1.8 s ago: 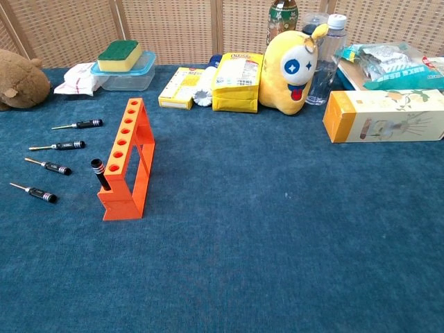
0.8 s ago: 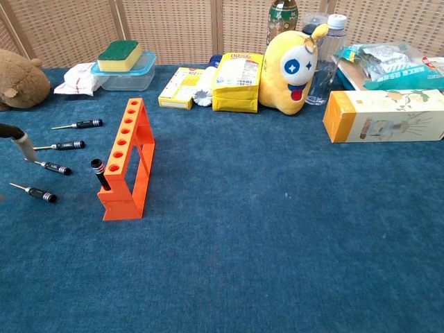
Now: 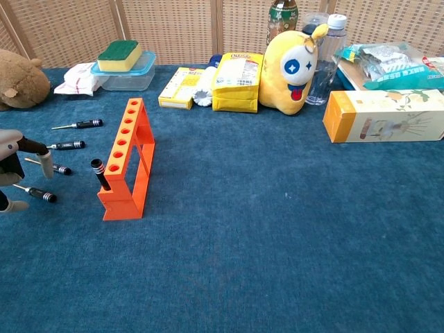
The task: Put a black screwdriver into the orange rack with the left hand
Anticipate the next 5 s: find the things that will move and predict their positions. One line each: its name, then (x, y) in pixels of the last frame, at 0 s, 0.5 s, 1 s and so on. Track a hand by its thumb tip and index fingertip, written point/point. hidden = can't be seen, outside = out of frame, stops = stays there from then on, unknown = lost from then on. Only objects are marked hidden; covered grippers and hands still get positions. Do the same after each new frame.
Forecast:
black screwdriver: (37, 193) (37, 193) (37, 193) (37, 193) (40, 192) (41, 186) (30, 173) (19, 159) (22, 142) (40, 134) (56, 136)
left robot hand: (28, 205)/(49, 176) (33, 203)/(51, 182) (40, 202)/(56, 187) (45, 201)/(60, 189) (45, 203)/(58, 194) (37, 198)/(49, 190) (17, 178)/(28, 170) (0, 156)/(9, 149) (0, 134)/(8, 127) (15, 124)/(25, 114) (32, 126)/(43, 116)

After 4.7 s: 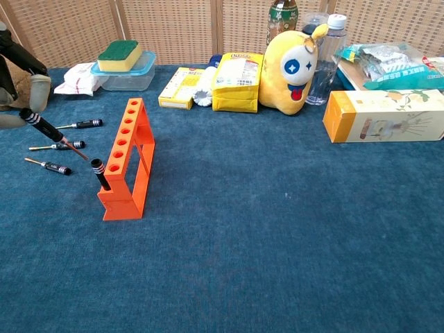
black screwdriver: (51, 132) (60, 139) (73, 144) (82, 149) (84, 151) (90, 149) (97, 152) (102, 160) (105, 164) stops
left robot hand: (24, 121)/(35, 111) (37, 129)/(48, 119) (52, 135)/(63, 125) (62, 140)/(73, 130) (65, 143)/(76, 133) (74, 140)/(84, 131) (82, 139)/(95, 130) (83, 133)/(108, 118) (83, 135)/(115, 102) (86, 142)/(120, 96) (93, 144)/(126, 96)

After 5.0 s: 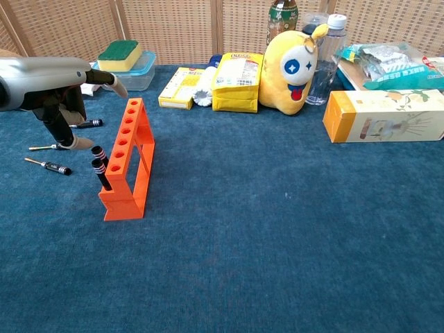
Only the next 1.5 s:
left robot hand: (93, 144)/(126, 96) (95, 140)/(129, 91) (45, 128)/(90, 48) outside

